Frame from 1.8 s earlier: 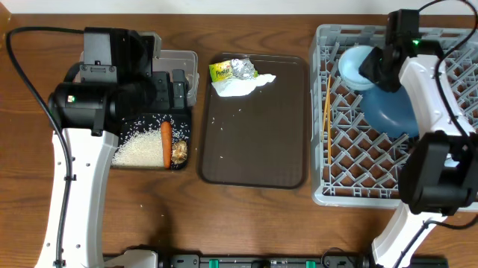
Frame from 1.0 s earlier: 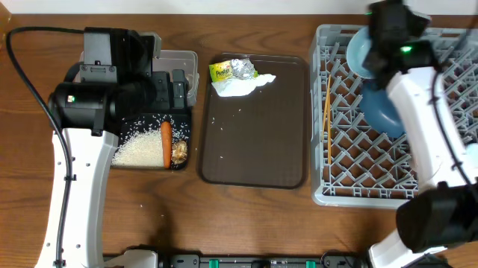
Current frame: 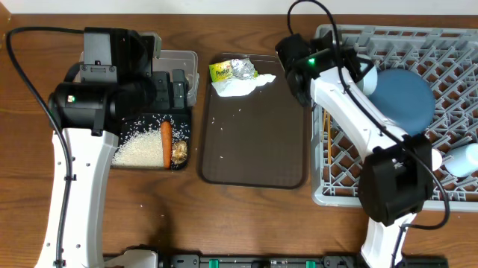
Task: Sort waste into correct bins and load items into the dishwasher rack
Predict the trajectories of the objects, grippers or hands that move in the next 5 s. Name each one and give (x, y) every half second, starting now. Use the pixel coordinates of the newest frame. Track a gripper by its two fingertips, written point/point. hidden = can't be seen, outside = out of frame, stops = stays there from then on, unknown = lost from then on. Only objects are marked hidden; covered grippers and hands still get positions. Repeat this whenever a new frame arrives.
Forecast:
light blue bowl: (361, 75) (364, 86) (370, 89) (367, 97) (369, 104) (374, 97) (376, 93) (364, 98) (351, 111) (344, 119) hidden
robot's right gripper: (372, 65)/(372, 65) (371, 73)/(371, 73) (378, 77)/(378, 77) (374, 86)/(374, 86) (375, 92)/(375, 92) (382, 81)/(382, 81) (381, 80)/(381, 80) (368, 85)/(368, 85) (342, 113)/(354, 94) (325, 122)/(350, 96) (250, 89)/(276, 78)

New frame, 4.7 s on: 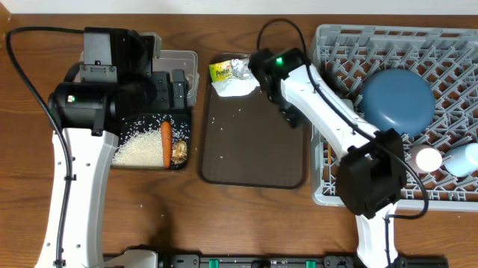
crumpled white napkin: (241, 85) (241, 85) (241, 85) (241, 85) (241, 85) (242, 84) (225, 73) (200, 59) hidden (152, 86) (152, 86)
robot's left gripper: (146, 86)/(187, 85) (146, 86)/(187, 85) (146, 86)/(187, 85) (171, 69)/(210, 71) (225, 82)/(250, 87) (231, 88)/(249, 91) (235, 100)/(235, 101) (186, 56)/(187, 56) (147, 65)/(163, 64) (213, 56)/(239, 62) (229, 68)/(250, 76)
robot's right gripper: (306, 115)/(336, 93) (236, 77)/(259, 69) (255, 70)/(290, 66) (372, 36)/(411, 52) (378, 44)/(416, 62) (376, 57)/(414, 75) (376, 62)/(414, 80) (377, 56)/(415, 74) stops

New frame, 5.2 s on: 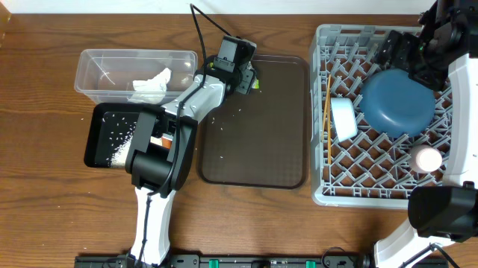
yellow-green foil wrapper: (235, 74) (236, 74) (237, 74) (238, 74) (238, 73) (212, 62) hidden hidden (164, 87) stops
robot's left gripper: (231, 69)/(249, 76) (237, 80)/(244, 83) (239, 92)/(239, 92) (253, 75)/(271, 84) (254, 88)/(256, 89) (248, 70)/(249, 70) (181, 66)/(182, 66) (154, 71)/(184, 76) (110, 80)/(161, 86) (106, 82)/(159, 87) (106, 82)/(159, 87)
robot's right gripper: (376, 59)/(414, 77) (375, 67)/(413, 85) (375, 69)/(413, 87) (374, 71)/(413, 89) (374, 71)/(413, 89) (374, 72)/(413, 91) (374, 71)/(413, 89) (374, 71)/(413, 89) (374, 71)/(413, 89) (374, 71)/(413, 89) (326, 56)/(376, 56)

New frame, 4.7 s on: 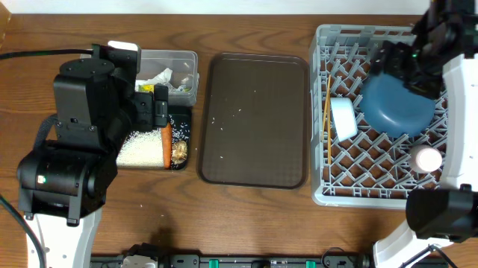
robot's left gripper: (106, 82)/(159, 87) (106, 82)/(159, 87) (106, 82)/(159, 87) (106, 82)/(159, 88) (106, 82)/(159, 88) (106, 82)/(159, 88) (106, 82)/(159, 88) (104, 95)/(156, 99) (122, 114)/(168, 116) (117, 142)/(163, 142) (130, 151)/(171, 151)
robot's right gripper: (366, 71)/(405, 87) (335, 30)/(394, 25) (353, 79)/(404, 78) (352, 141)/(397, 141) (348, 151)/(388, 152) stops

